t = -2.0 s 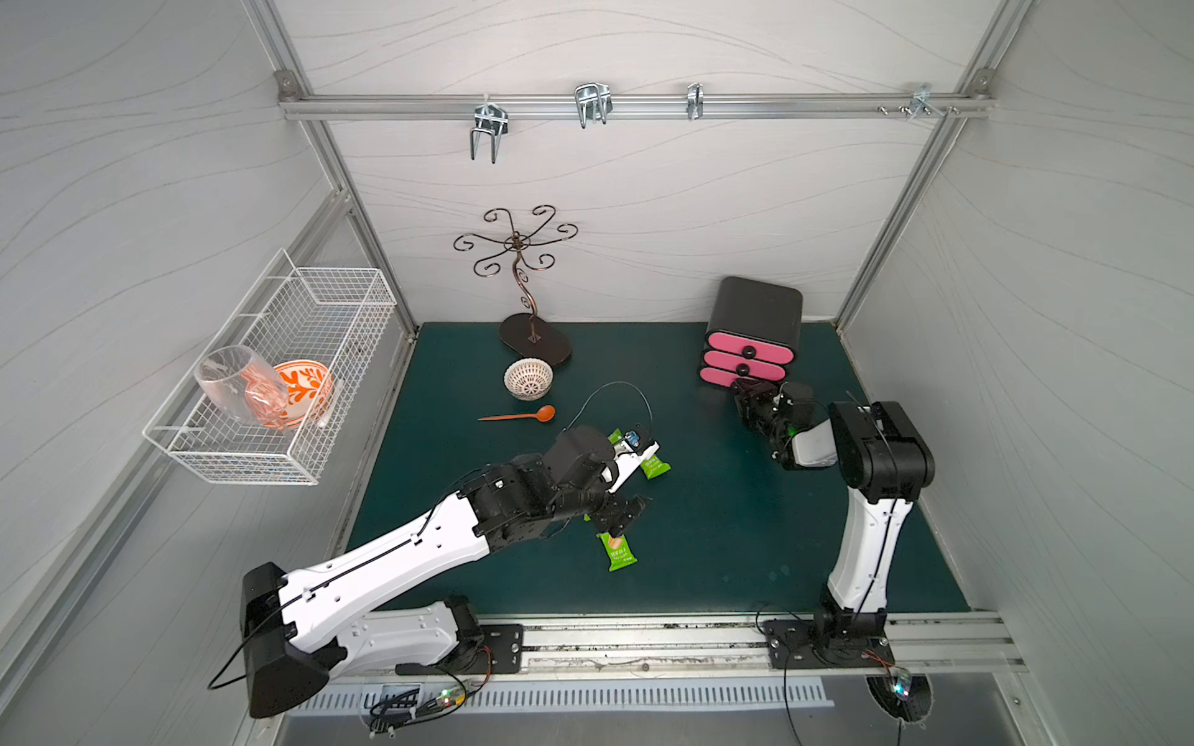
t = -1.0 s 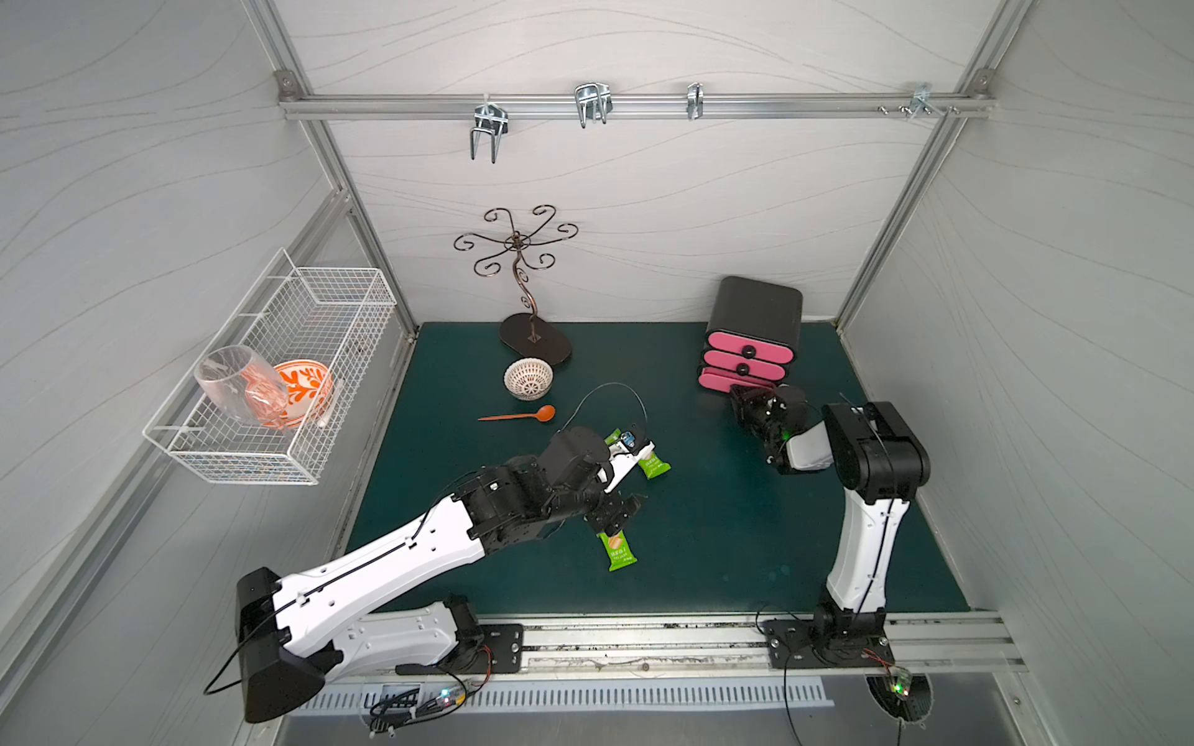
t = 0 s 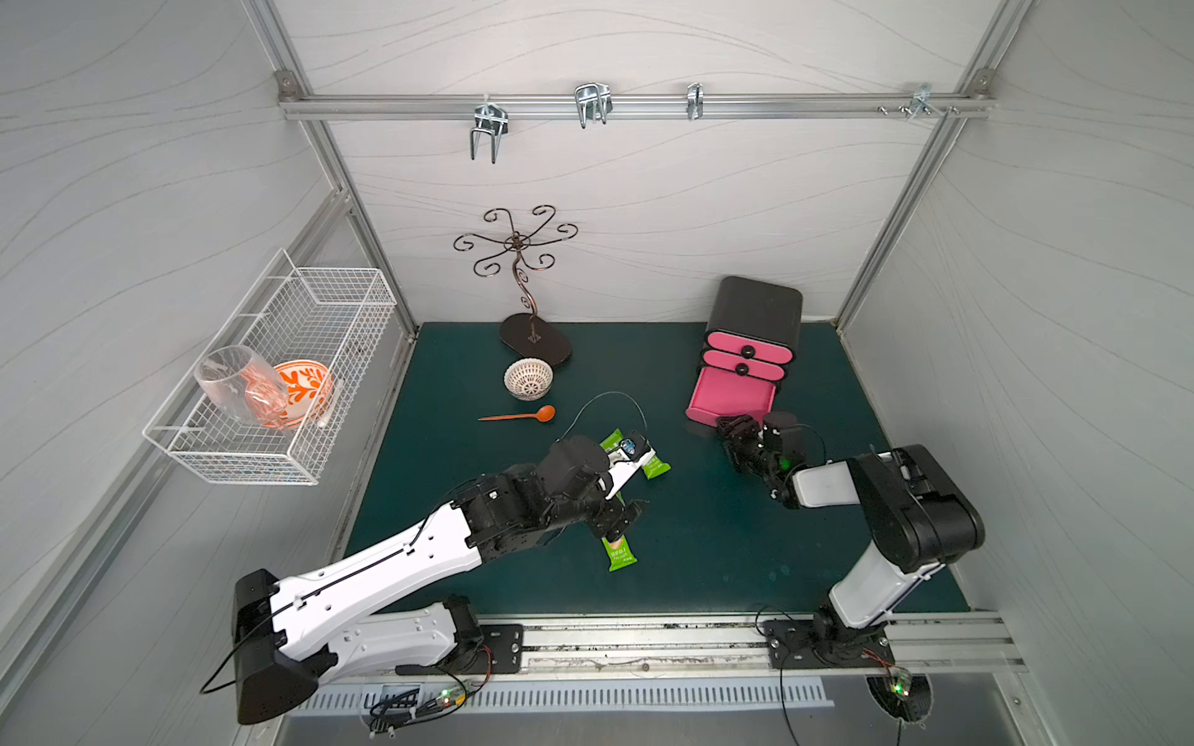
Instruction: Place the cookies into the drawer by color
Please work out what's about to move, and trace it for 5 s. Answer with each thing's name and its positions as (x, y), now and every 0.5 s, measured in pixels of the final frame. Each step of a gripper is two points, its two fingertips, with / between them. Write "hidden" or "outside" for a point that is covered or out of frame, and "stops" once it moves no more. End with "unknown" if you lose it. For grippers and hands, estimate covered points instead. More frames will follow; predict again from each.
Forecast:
green cookie packet: (651, 463) (651, 463) (651, 463) (651, 463) (653, 464) hidden (756, 413) (748, 413) stops
left gripper: (612, 539)/(644, 511) (610, 537)/(640, 509) (606, 542)/(637, 512) (603, 542)/(634, 513) (603, 541)/(634, 511) (604, 541)/(636, 511) (606, 541)/(635, 512) (606, 535)/(636, 510) (604, 497)/(633, 488) (598, 455)/(623, 463) (600, 458)/(619, 466)
right gripper: (718, 429)/(729, 423) (706, 417)/(726, 408) (659, 442)/(679, 446) (642, 455)/(665, 461) (643, 462)/(661, 465) (705, 425)/(721, 428) (746, 407)/(760, 413) (740, 405)/(756, 415) (738, 396)/(750, 412) (729, 386)/(741, 405) (722, 382)/(736, 400)

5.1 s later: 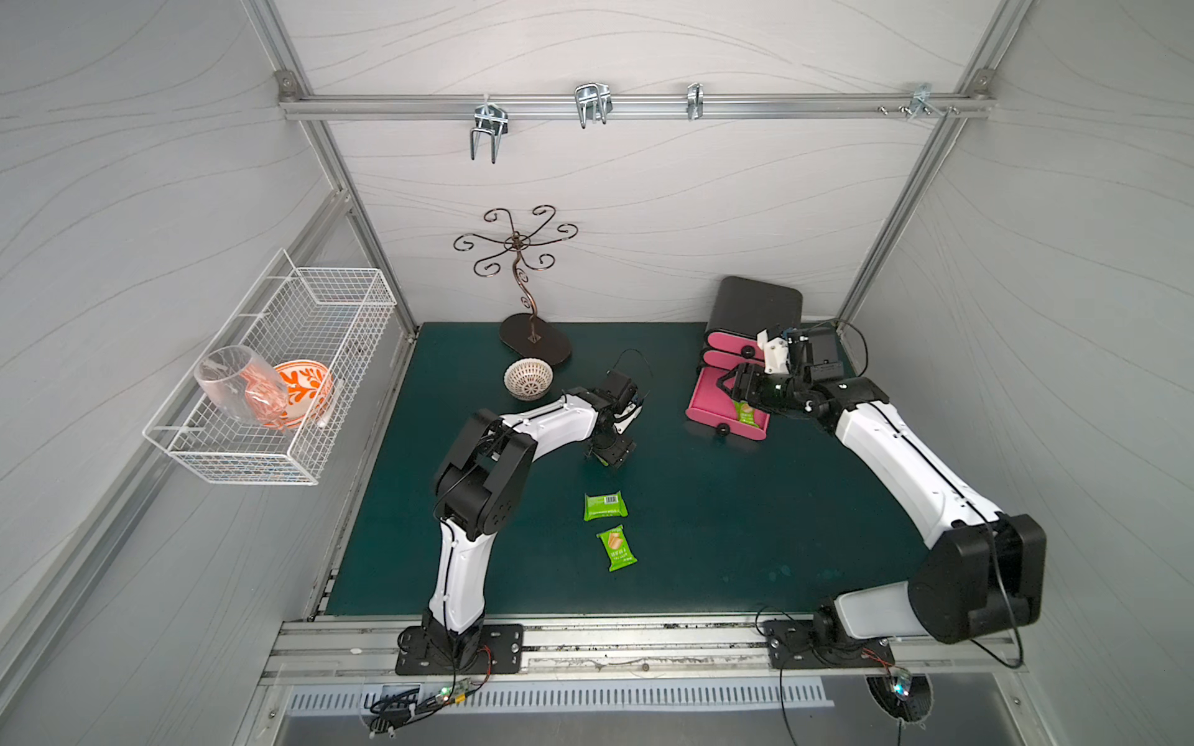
green cookie packet: (608, 448) (609, 453) (612, 464) (645, 441) (689, 411) (720, 392) stops
left gripper: (601, 459)/(618, 466) (599, 452)/(617, 459) (601, 461)/(621, 466) (636, 435)/(652, 442) (683, 399)/(690, 409) (715, 378)/(718, 392) (719, 374)/(719, 388) (715, 372)/(712, 387) (712, 371)/(702, 391) (651, 420)/(656, 436) (588, 508)/(618, 496)
right gripper: (720, 380)/(735, 399) (723, 377)/(737, 396) (733, 366)/(744, 384) (754, 358)/(767, 375) (766, 356)/(782, 372) (775, 342)/(791, 359) (774, 331)/(789, 350) (767, 324)/(782, 345) (760, 324)/(774, 347) (743, 340)/(756, 365) (720, 362)/(735, 390)

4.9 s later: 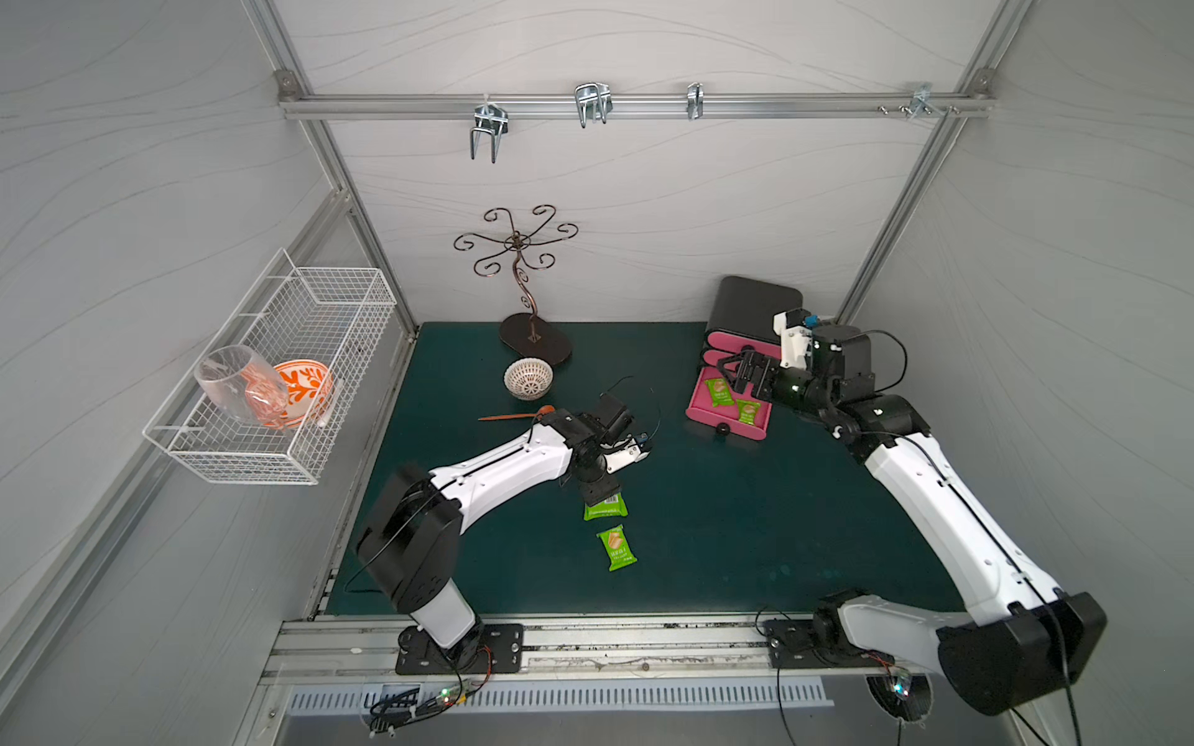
green cookie packet: (604, 505) (604, 505) (609, 498) (615, 489) (671, 427) (704, 388) (719, 375) (735, 391) (742, 394) stops
left gripper: (588, 504)/(618, 490) (588, 517)/(619, 510) (598, 507)/(623, 501) (609, 495)/(629, 488) (664, 436)/(675, 427) (703, 385)/(701, 401) (719, 372)/(717, 387) (727, 377)/(722, 394) (710, 386)/(705, 407) (684, 397)/(679, 422) (643, 486)/(640, 513)
right gripper: (720, 362)/(735, 390) (718, 364)/(735, 390) (721, 362)/(736, 389) (724, 361)/(738, 388) (742, 356)/(753, 382) (762, 354)/(771, 377) (763, 354)/(773, 377) (766, 354)/(777, 378) (760, 359)/(773, 383) (752, 366)/(766, 389) (742, 372)/(758, 398)

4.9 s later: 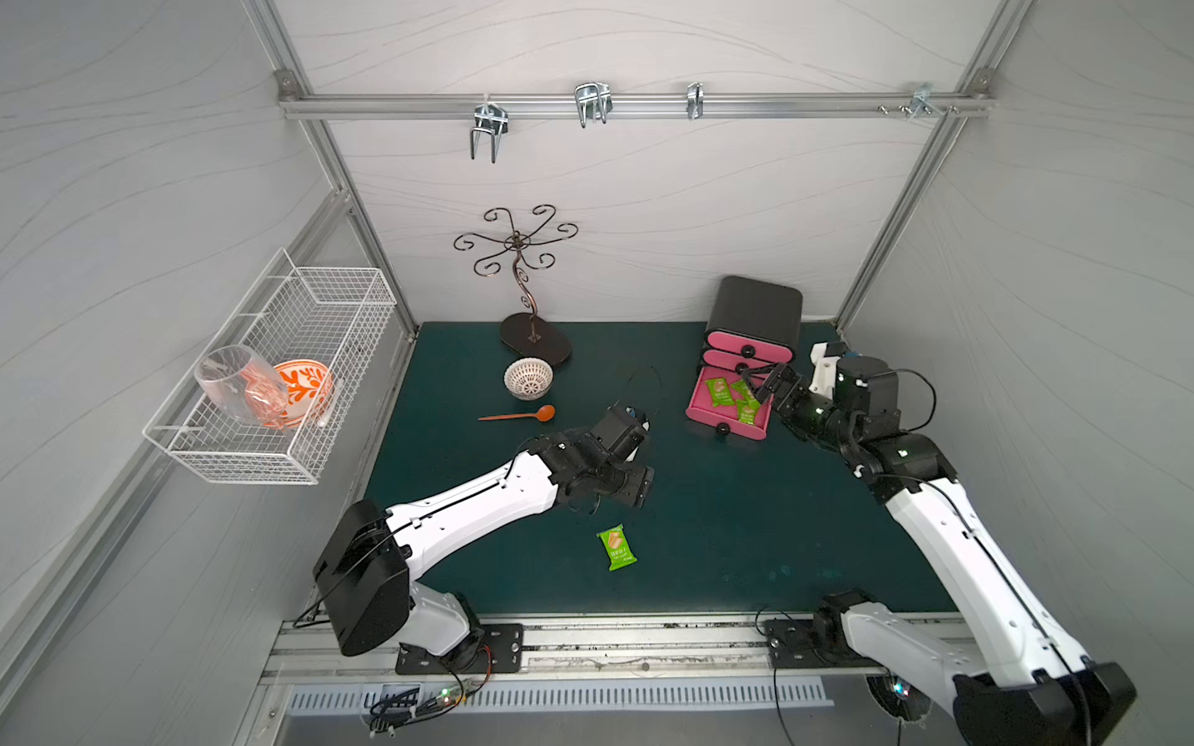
green cookie packet: (616, 546) (616, 546) (616, 547) (616, 548) (613, 547) (614, 534) (628, 500) (678, 418) (712, 395) (720, 402) (720, 406)
left gripper: (653, 476)/(640, 505) (615, 514)/(642, 532) (594, 542)/(638, 551) (601, 543)/(634, 549) (603, 541)/(630, 547) (605, 529)/(629, 536) (620, 498)/(640, 505) (676, 409)/(682, 420) (711, 381)/(707, 395) (729, 379)/(713, 398) (699, 375)/(690, 403)

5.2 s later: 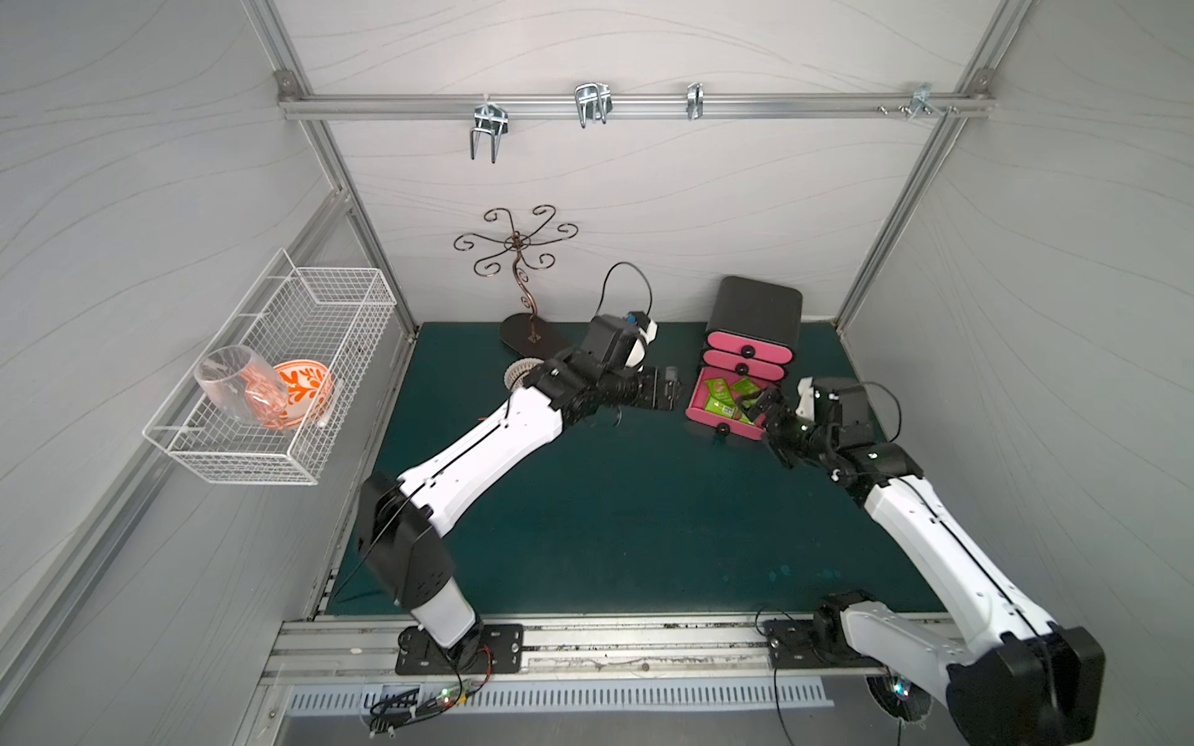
pink drawer: (729, 401) (729, 401) (731, 400) (731, 397) (732, 394) (733, 388) (734, 384) (735, 381) (736, 378) (737, 372) (739, 365)
green cookie packet: (720, 407) (720, 407) (720, 407) (720, 405) (721, 401) (723, 394) (725, 389) (727, 385) (729, 380) (729, 377) hidden
left gripper: (677, 373)/(675, 405) (636, 455)/(627, 483) (636, 489)/(617, 518) (635, 508)/(610, 536) (629, 509)/(605, 537) (625, 511)/(602, 539) stops
right gripper: (735, 401)/(752, 418) (729, 436)/(752, 427) (718, 428)/(737, 420) (717, 424)/(733, 417) (719, 421)/(734, 414) (720, 413)/(735, 407) (722, 408)/(737, 402) (725, 403)/(739, 398) (728, 399)/(742, 393) (731, 393)/(744, 388) (735, 387)/(748, 383)

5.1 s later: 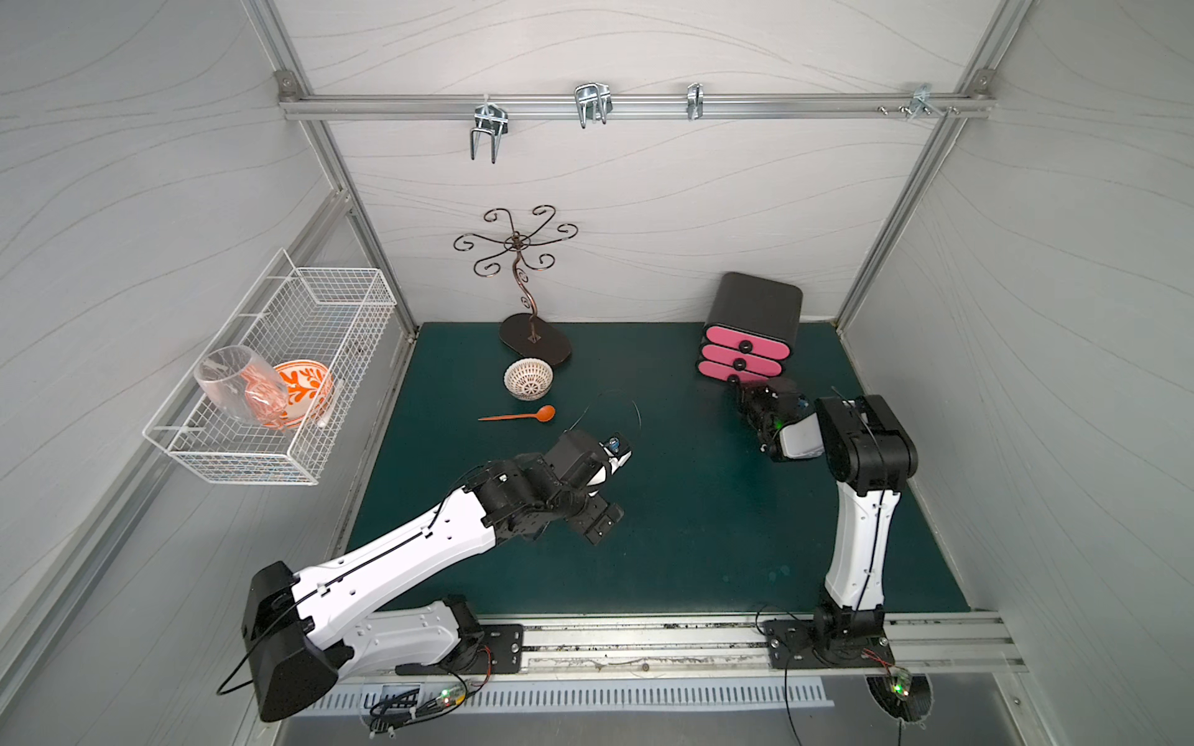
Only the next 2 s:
left gripper: (619, 515)/(595, 541) (565, 466)/(556, 494) (524, 446)/(521, 473) (518, 441)/(517, 465) (513, 436)/(512, 457)
right gripper: (735, 386)/(748, 382) (754, 367)/(769, 379) (756, 383)/(768, 398) (754, 403)/(762, 420) (752, 422)/(755, 442)

